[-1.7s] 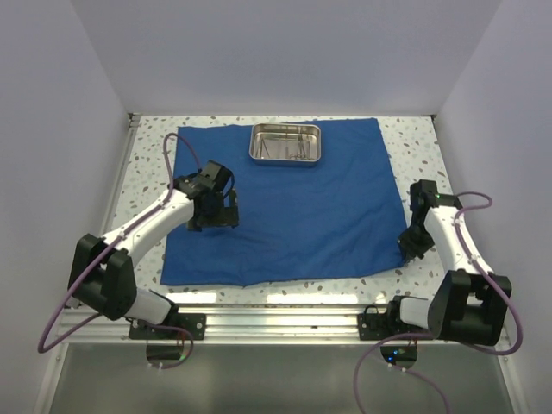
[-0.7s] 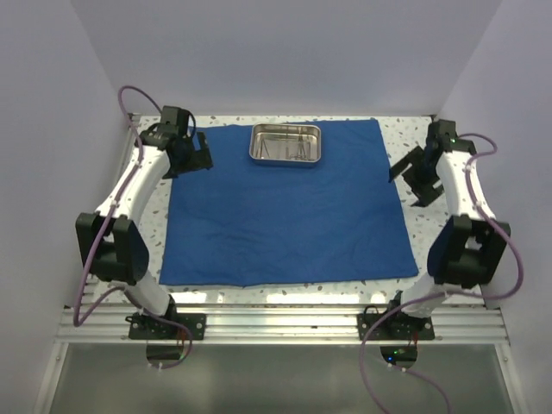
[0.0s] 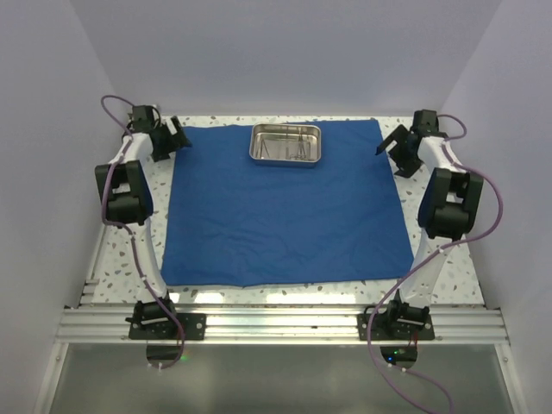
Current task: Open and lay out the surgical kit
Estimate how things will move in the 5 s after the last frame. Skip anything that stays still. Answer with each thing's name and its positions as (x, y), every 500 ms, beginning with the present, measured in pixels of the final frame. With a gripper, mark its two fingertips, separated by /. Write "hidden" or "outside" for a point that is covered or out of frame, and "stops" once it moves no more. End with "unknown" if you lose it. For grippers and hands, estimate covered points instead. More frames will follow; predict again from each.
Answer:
steel tray: (285, 144) (287, 143) (288, 143) (288, 142) (288, 142) (288, 142) (287, 144) (268, 144) (244, 144) (226, 144) (219, 146)
broad steel tweezers: (286, 148) (288, 147) (289, 146) (290, 146) (290, 146) (290, 146) (287, 148) (270, 148) (247, 148) (226, 148) (217, 150)
thin steel tweezers: (261, 148) (263, 146) (264, 145) (265, 145) (265, 145) (265, 145) (263, 146) (245, 147) (221, 147) (203, 148) (195, 152)
thin steel tweezers: (266, 148) (267, 146) (269, 145) (269, 145) (269, 145) (269, 145) (268, 146) (253, 147) (235, 147) (215, 149) (201, 152)
steel ring-handled instruments: (301, 148) (302, 147) (303, 146) (304, 146) (304, 146) (304, 146) (303, 147) (285, 147) (261, 147) (245, 147) (242, 149)
robot's left gripper: (170, 156)/(191, 145) (179, 144)/(180, 143) (184, 138)/(184, 138) (167, 147)/(188, 135) (213, 114)/(236, 107) (248, 140)/(271, 136) (250, 153)/(255, 152) (250, 152)/(251, 152) (209, 154)/(210, 153) (187, 151)/(188, 151) (173, 145)/(200, 141)
robot's right gripper: (378, 155)/(395, 173) (387, 164)/(388, 164) (391, 165)/(391, 165) (392, 156)/(411, 172) (405, 178)/(426, 197) (394, 206)/(415, 226) (388, 207)/(408, 226) (385, 209)/(405, 227) (382, 209)/(402, 226) stops

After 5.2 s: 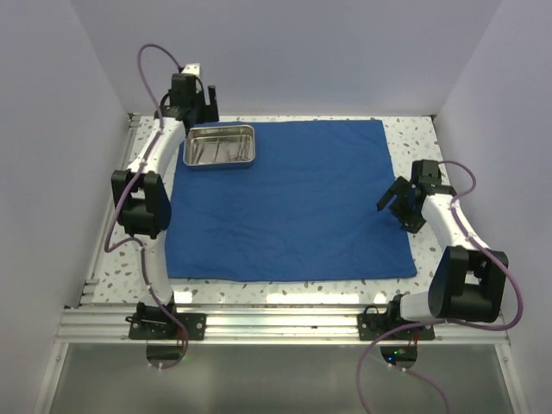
broad steel tweezers: (216, 150) (216, 150) (216, 150) (215, 150) (215, 150) (210, 152) (211, 178) (223, 230) (229, 241) stops
robot's left gripper: (190, 117)/(215, 115) (207, 143)/(227, 142) (208, 151)/(224, 151) (207, 148)/(219, 147) (215, 146)/(215, 146) (213, 129)/(213, 129) (210, 159)/(210, 159) (221, 228)/(222, 228) (217, 217)/(238, 213) (192, 126)/(215, 124) (188, 142)/(208, 141)
robot's right gripper: (380, 210)/(401, 226) (381, 212)/(403, 229) (383, 216)/(405, 232) (384, 218)/(407, 233) (384, 218)/(407, 233) (384, 218)/(406, 233) (378, 220)/(400, 235) (366, 216)/(388, 229) (362, 206)/(384, 219) (362, 206)/(385, 219) (364, 213)/(387, 225)

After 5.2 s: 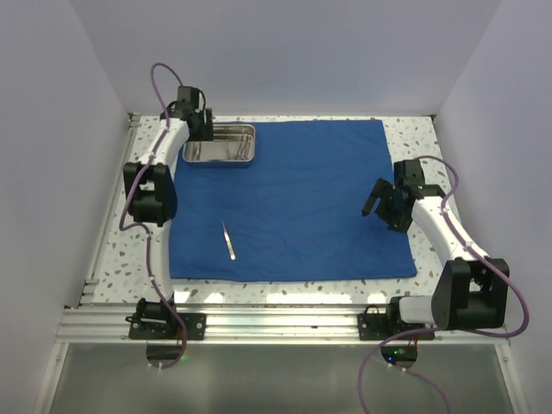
thin steel tweezers: (195, 150) (195, 150) (195, 150) (196, 150) (196, 150) (200, 150) (203, 151) (204, 154) (208, 169) (212, 188) (215, 209)
robot's left gripper: (188, 141)/(208, 140) (193, 150)/(210, 149) (195, 149)/(209, 148) (197, 146)/(208, 145) (198, 145)/(208, 144) (201, 145)/(208, 144) (208, 144)/(208, 144) (209, 142)/(209, 142) (203, 132)/(203, 132) (209, 228)/(209, 228) (213, 247)/(213, 247)
robot's right gripper: (364, 214)/(388, 227) (365, 216)/(389, 228) (364, 218)/(388, 230) (364, 219)/(388, 231) (364, 220)/(388, 231) (364, 220)/(388, 231) (364, 220)/(388, 232) (364, 222)/(388, 233) (365, 222)/(388, 234) (365, 225)/(389, 237) (366, 228)/(390, 240)

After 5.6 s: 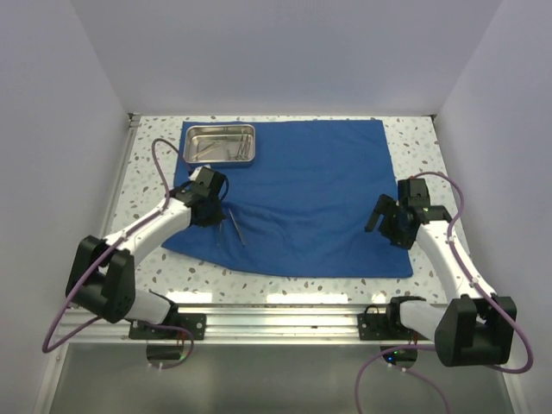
broad steel tweezers: (236, 227) (242, 231) (243, 232) (243, 232) (243, 232) (243, 232) (243, 234) (242, 236) (236, 240) (235, 243) (238, 245)
thin steel tweezers: (220, 233) (213, 222) (221, 227) (226, 240) (230, 251) stops
robot's left gripper: (216, 221)/(216, 221) (209, 221)/(210, 221) (221, 225)/(221, 225) (226, 236)/(226, 236) (222, 216)/(237, 213) (241, 224)/(252, 222) (240, 235)/(249, 233) (244, 238)/(246, 237) (238, 237)/(238, 237) (225, 250)/(238, 248) (216, 169)/(237, 166)

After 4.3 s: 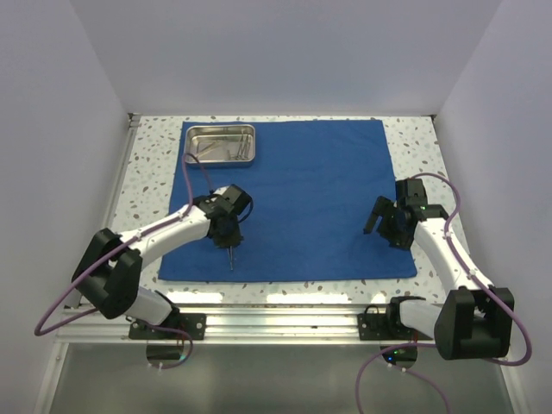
thin steel tweezers: (206, 149) (206, 149) (206, 149) (206, 149) (206, 149) (206, 149) (206, 149) (206, 151) (205, 145) (216, 166) (218, 228)
robot's left gripper: (230, 246)/(235, 245) (226, 217)/(247, 215) (198, 144)/(217, 144) (197, 124)/(216, 127) (203, 141)/(217, 143) (204, 146)/(216, 147) (201, 145)/(213, 146) (209, 144)/(209, 145) (209, 138)/(209, 138) (221, 157)/(221, 157) (220, 234)/(220, 234)

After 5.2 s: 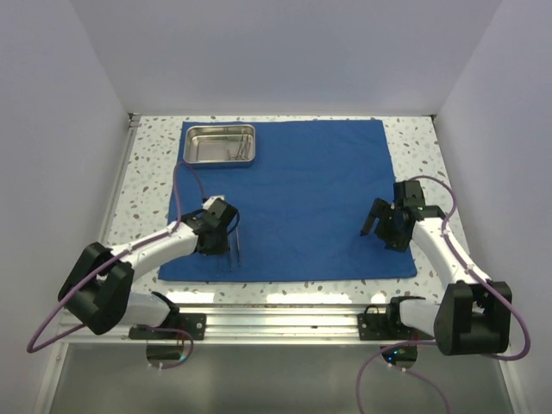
robot's left gripper: (219, 250)/(219, 250) (211, 249)/(229, 247) (211, 172)/(236, 171) (209, 135)/(228, 135) (205, 137)/(225, 135) (212, 143)/(228, 140) (231, 141)/(234, 141) (231, 140)/(231, 140) (218, 126)/(218, 126) (212, 129)/(229, 126) (220, 137)/(231, 136)
robot's right gripper: (362, 234)/(385, 246) (362, 234)/(384, 246) (362, 233)/(385, 245) (361, 210)/(383, 224) (270, 107)/(294, 112) (282, 169)/(307, 172) (296, 183)/(321, 185) (300, 190)/(325, 190) (300, 189)/(325, 190) (299, 188)/(324, 189) (303, 200)/(328, 201)

